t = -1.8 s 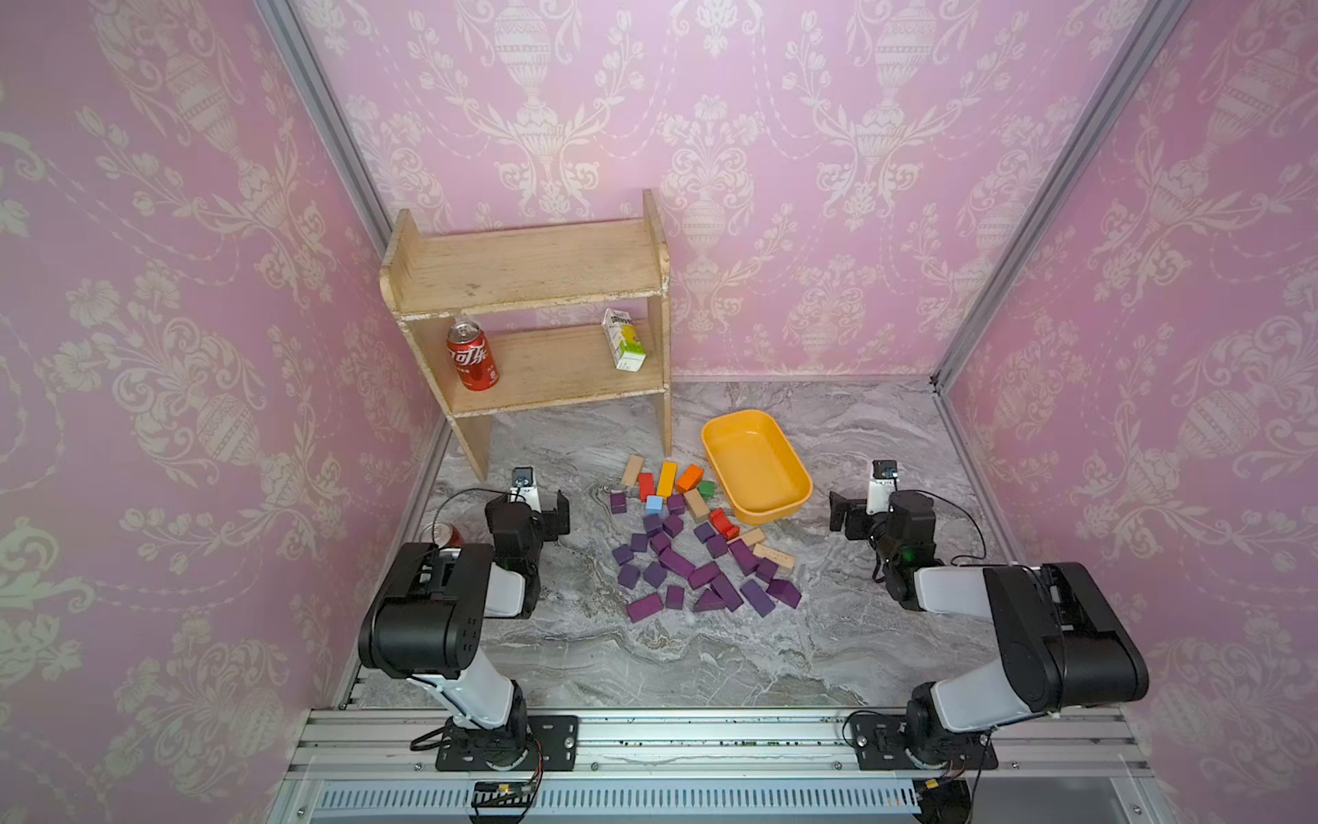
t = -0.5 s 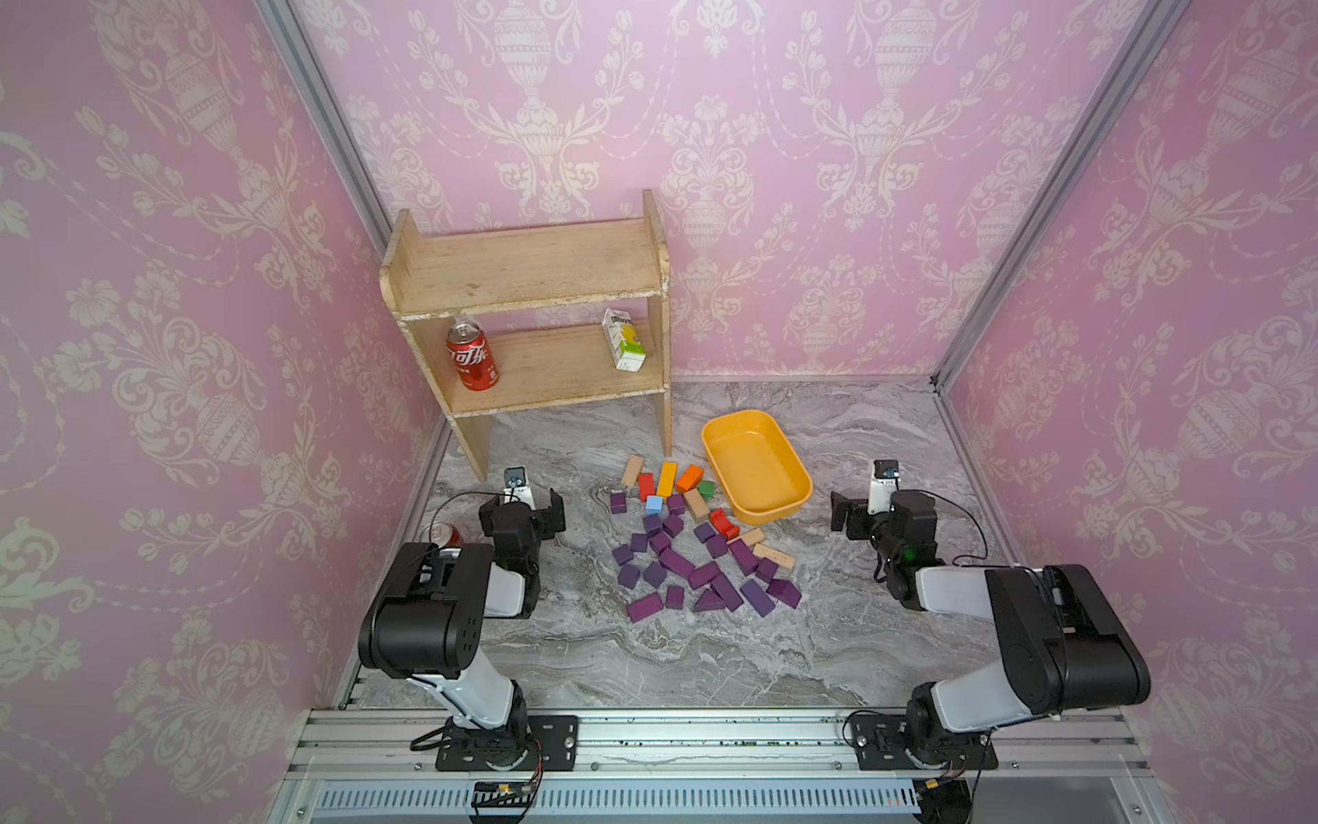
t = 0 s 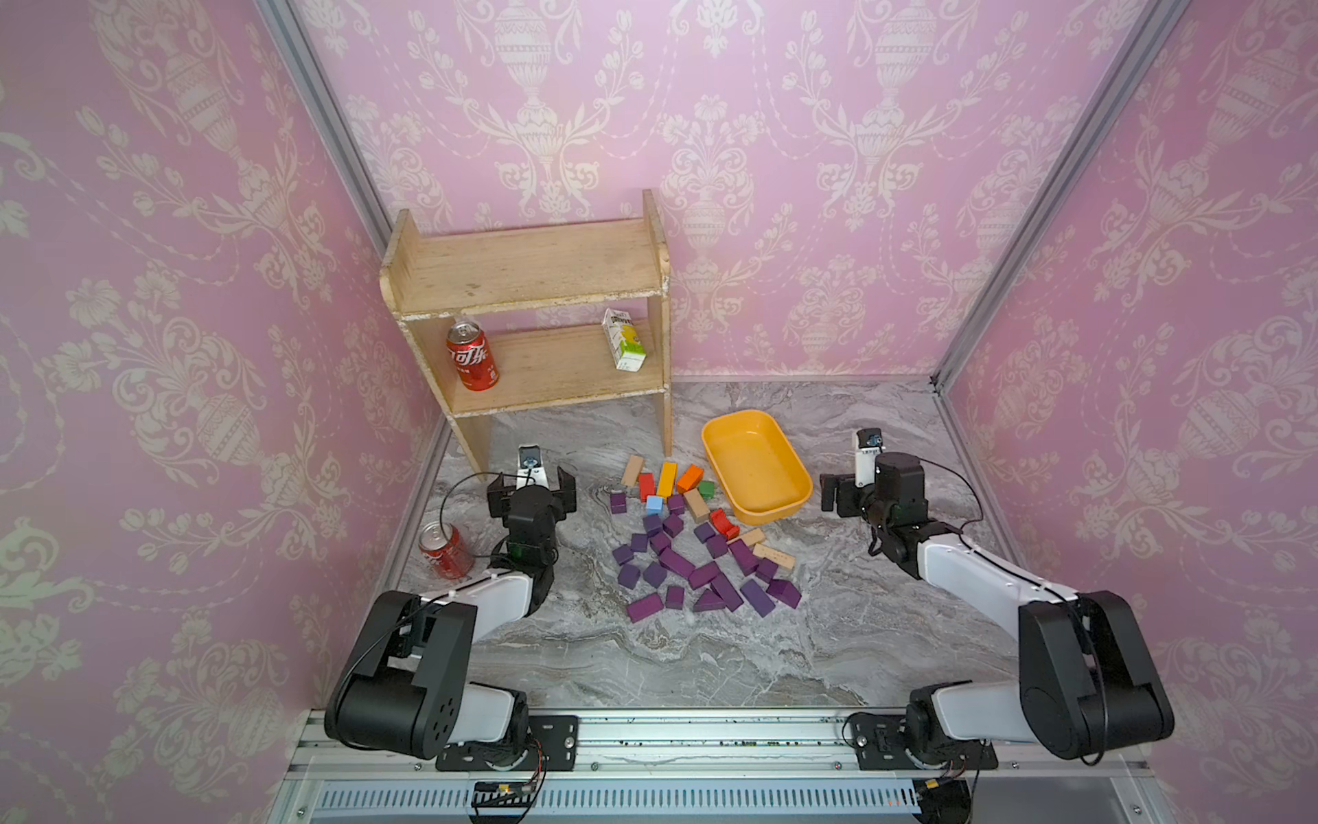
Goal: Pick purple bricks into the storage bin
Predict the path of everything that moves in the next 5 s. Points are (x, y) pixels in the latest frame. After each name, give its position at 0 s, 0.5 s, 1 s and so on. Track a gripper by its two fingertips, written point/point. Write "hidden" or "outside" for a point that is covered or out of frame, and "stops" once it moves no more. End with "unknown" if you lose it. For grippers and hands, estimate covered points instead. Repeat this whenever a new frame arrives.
small purple cube: (766, 571) (766, 571) (766, 571) (766, 571) (766, 571) (766, 571) (766, 562) (761, 478) stops
robot's left gripper: (504, 475)/(558, 470) (539, 462)/(592, 459) (563, 480)/(616, 479) (563, 474)/(617, 470) (567, 477)/(620, 473) (568, 475)/(621, 472) (568, 475)/(621, 472) (571, 480)/(623, 476) (571, 482)/(623, 477) (569, 480)/(620, 477) (578, 488)/(627, 486)
robot's right gripper: (822, 477)/(872, 472) (787, 526)/(826, 514) (778, 564)/(808, 553) (766, 586)/(791, 576) (761, 573)/(784, 564) (759, 573)/(779, 563) (762, 566)/(776, 559) (763, 470)/(777, 467) (746, 451)/(776, 448) (775, 469)/(808, 465) (797, 526)/(837, 518)

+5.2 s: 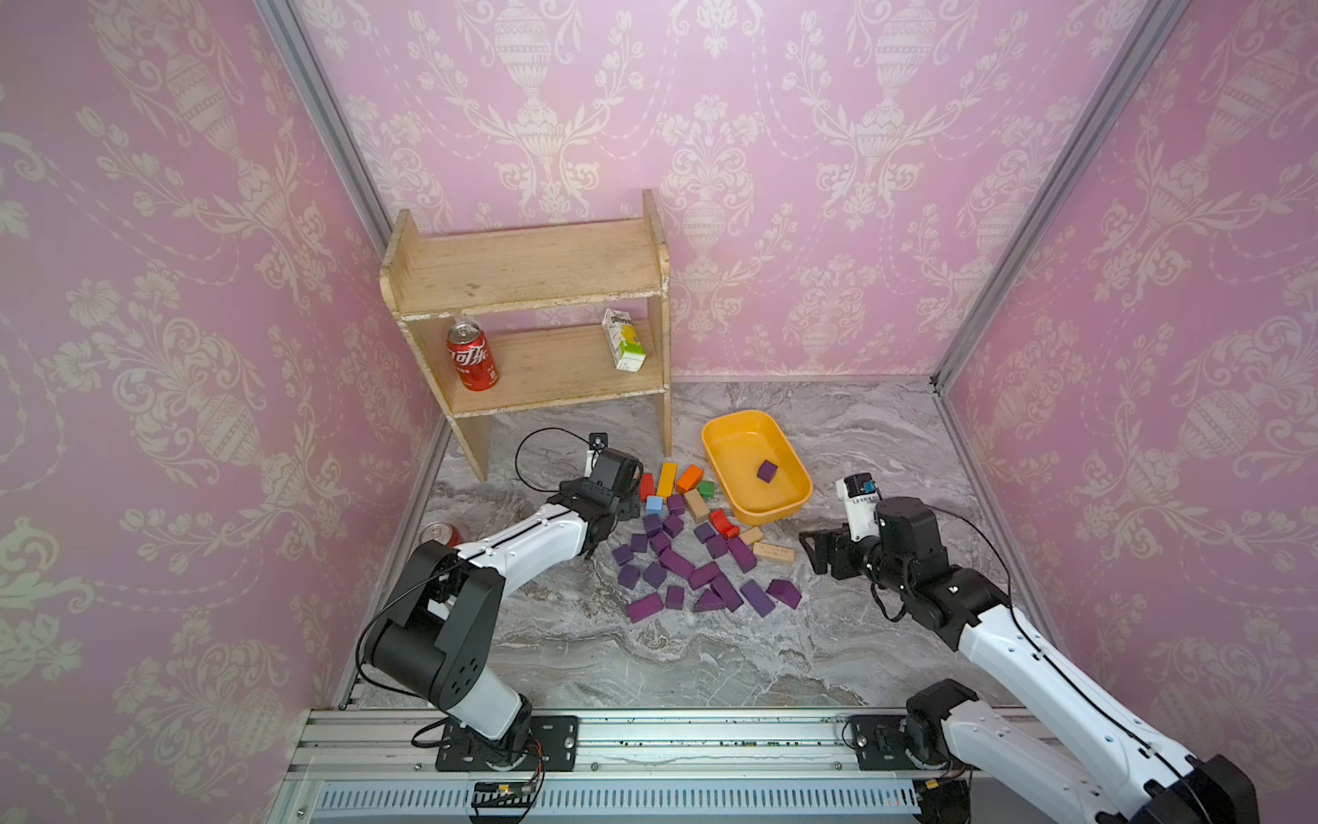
robot's left gripper: (577, 493)/(624, 491) (594, 491)/(630, 490) (606, 495)/(632, 495) (603, 499)/(618, 498) (607, 497)/(622, 497) (678, 448)/(695, 451) (739, 449)/(757, 453) (713, 442)/(760, 457) (671, 423)/(723, 438) (622, 451)/(679, 462) (609, 464)/(666, 473)
robot's right gripper: (801, 536)/(842, 527) (802, 549)/(844, 542) (804, 550)/(846, 544) (805, 553)/(848, 549) (807, 553)/(851, 550) (808, 561)/(853, 560) (810, 561)/(855, 562) (808, 561)/(854, 561) (793, 568)/(838, 560) (773, 578)/(810, 566) (777, 588)/(808, 578)

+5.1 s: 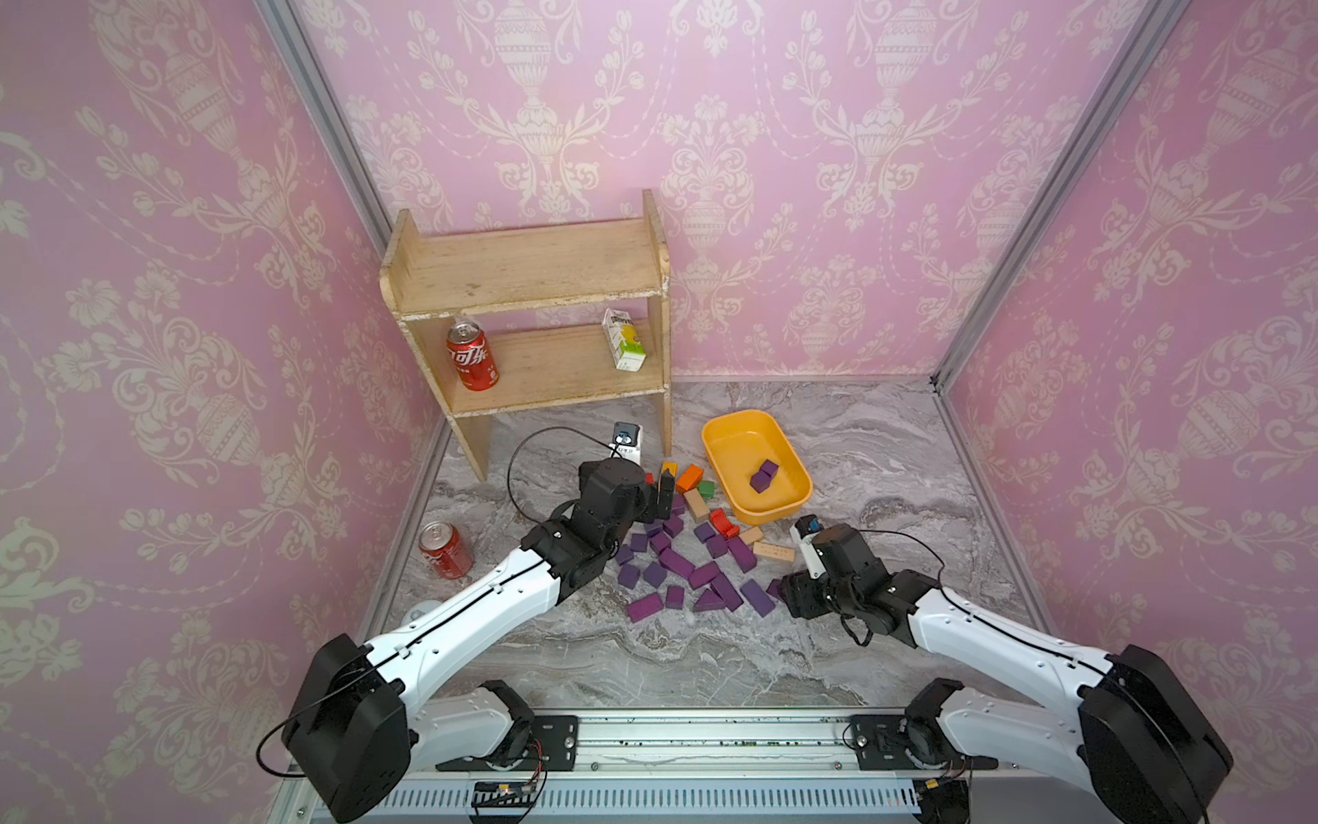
purple wedge brick: (785, 591) (785, 591) (782, 586) (779, 579) (766, 507) (747, 493) stops
robot's right gripper: (778, 589)/(810, 579) (774, 594)/(800, 585) (778, 593)/(797, 586) (769, 580)/(784, 574) (758, 481)/(773, 479) (732, 466)/(760, 463) (760, 489)/(790, 482) (770, 554)/(798, 548) (743, 565)/(768, 556) (737, 560)/(760, 552) (735, 560)/(754, 552)

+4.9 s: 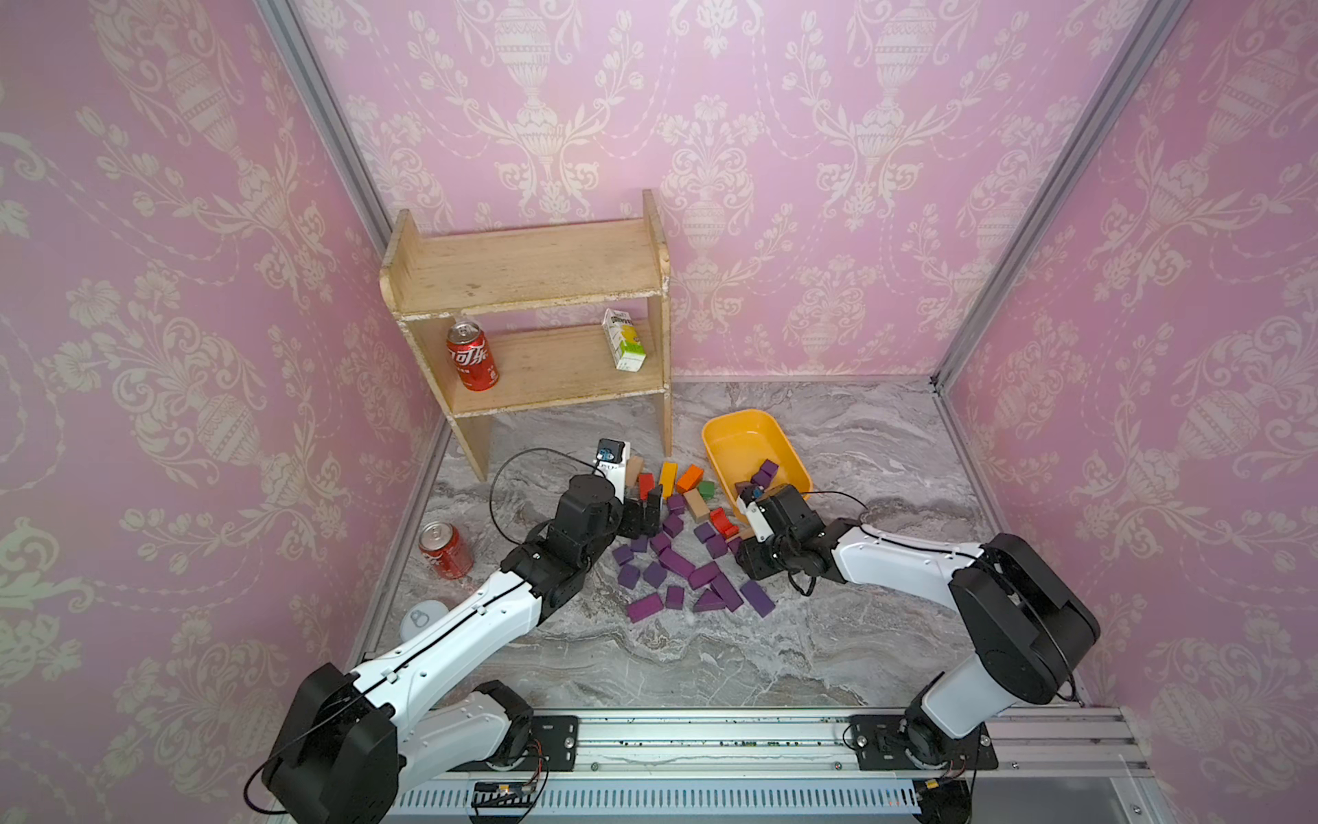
long purple brick: (743, 554) (742, 551) (741, 548) (756, 447) (719, 449) stops
long violet brick: (756, 597) (756, 597) (756, 597) (756, 597) (756, 597) (756, 597) (756, 597) (756, 597) (756, 597) (752, 523) (746, 454)
robot's left gripper: (608, 477)/(660, 489) (608, 481)/(660, 492) (635, 488)/(682, 511) (649, 489)/(693, 518) (647, 491)/(690, 520) (648, 508)/(687, 544) (653, 514)/(690, 552) (656, 518)/(693, 552) (655, 520)/(693, 554) (652, 519)/(690, 551) (641, 513)/(682, 543)
robot's right gripper: (736, 559)/(755, 551) (735, 566)/(753, 557) (737, 552)/(751, 546) (749, 455)/(764, 452) (732, 447)/(758, 443) (757, 521)/(782, 513) (759, 590)/(783, 581) (754, 605)/(775, 595) (755, 599)/(771, 592) (735, 540)/(749, 534) (747, 450)/(761, 448)

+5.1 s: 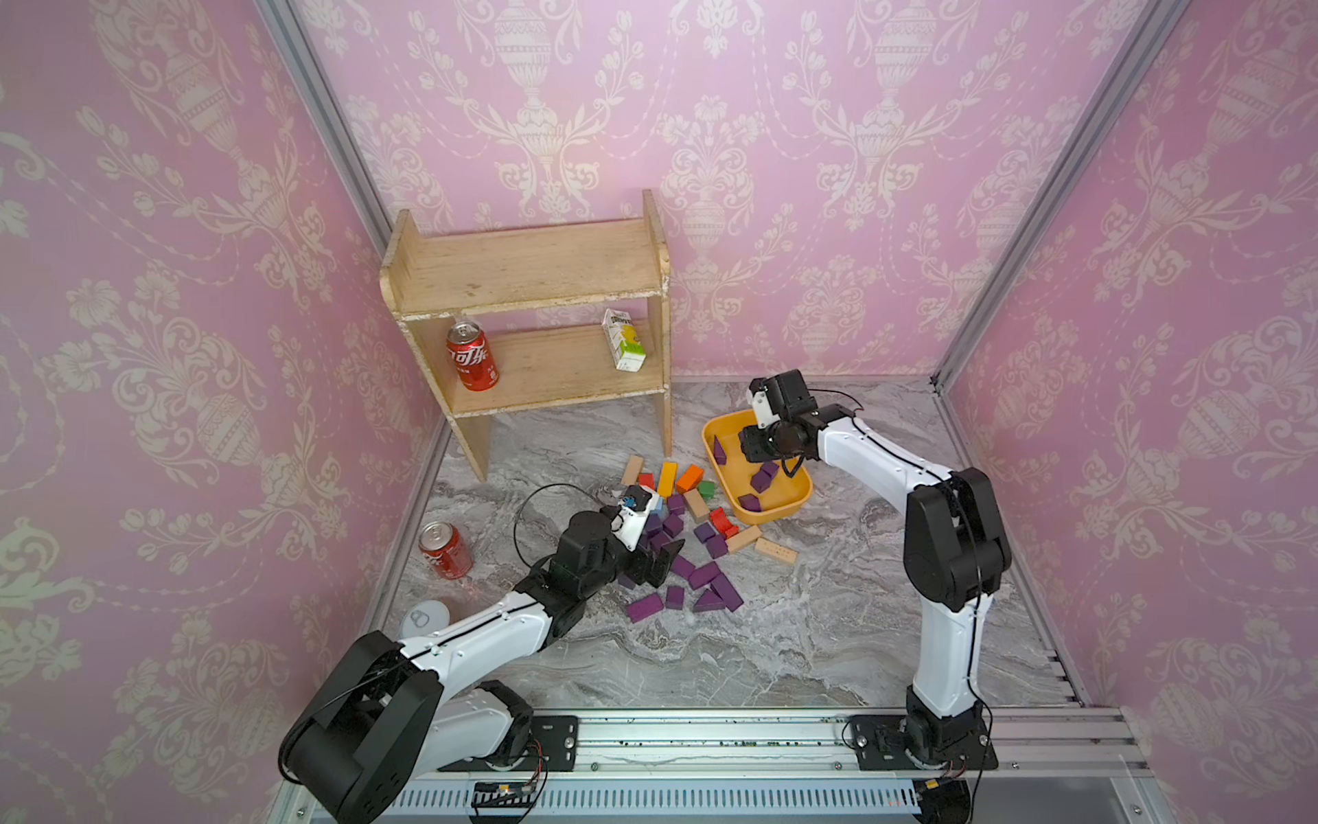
long purple brick: (727, 591) (727, 591) (727, 591) (727, 591) (727, 591) (727, 591) (736, 545) (750, 474) (750, 456) (750, 441) (750, 441)
robot's right gripper: (744, 447)/(758, 445) (747, 447)/(775, 442) (758, 562)/(787, 553) (748, 585)/(775, 575) (720, 592)/(745, 577) (721, 590)/(737, 580) (720, 559)/(734, 552) (744, 458)/(759, 455) (737, 439)/(765, 434) (741, 494)/(769, 482) (729, 565)/(756, 554)

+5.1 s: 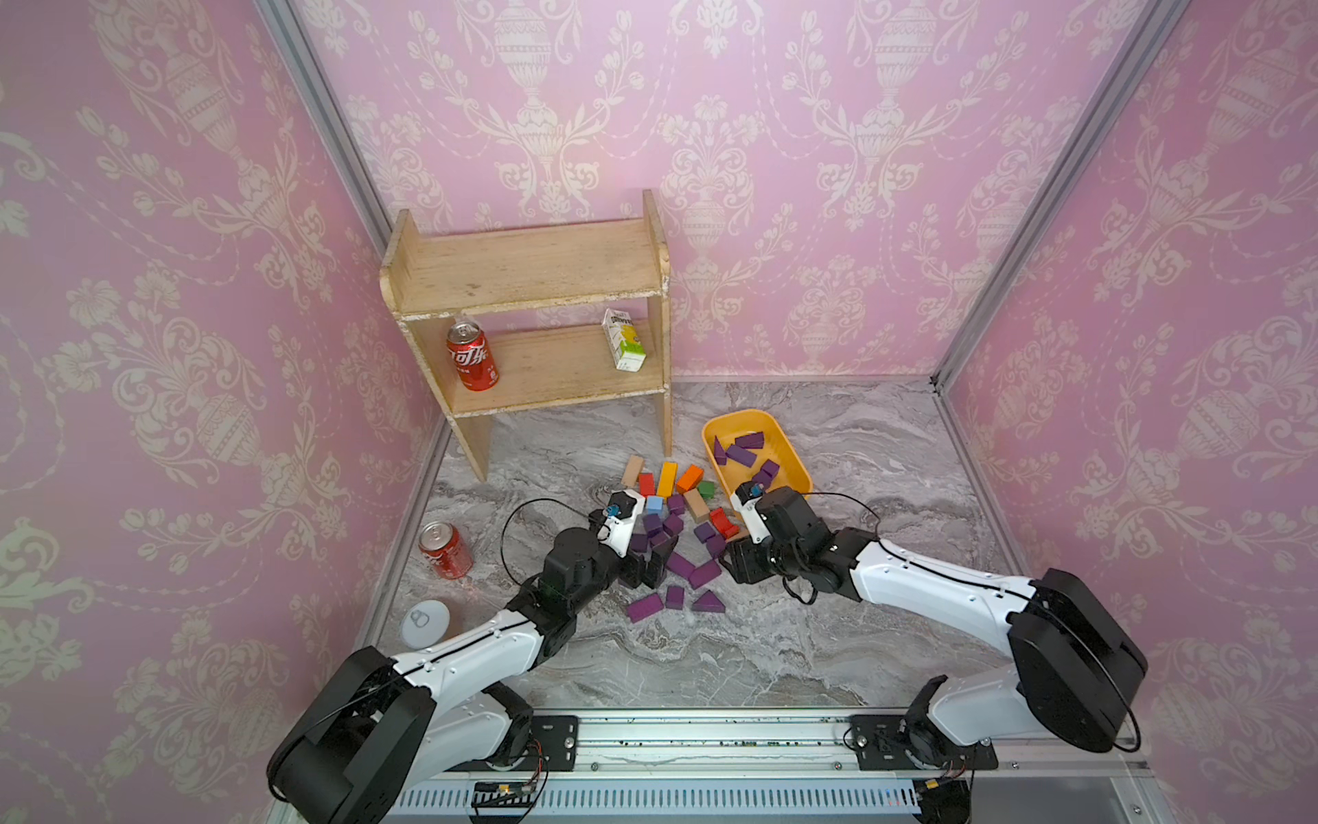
small violet cube: (717, 546) (717, 546) (715, 545) (713, 544) (722, 517) (745, 449) (737, 463) stops
robot's left gripper: (633, 511)/(676, 539) (632, 510)/(675, 538) (630, 510)/(673, 537) (629, 511)/(673, 538) (629, 511)/(673, 538) (626, 511)/(671, 536) (610, 504)/(659, 523) (621, 481)/(668, 491) (622, 513)/(664, 514) (630, 521)/(664, 521) (633, 519)/(663, 519)
robot's right gripper: (719, 558)/(746, 548) (708, 552)/(728, 543) (706, 548)/(726, 538) (708, 547)/(721, 539) (709, 524)/(722, 517) (744, 446)/(759, 443) (736, 457)/(765, 450) (766, 497)/(796, 488) (789, 552)/(822, 540) (781, 561)/(813, 548) (780, 560)/(812, 548)

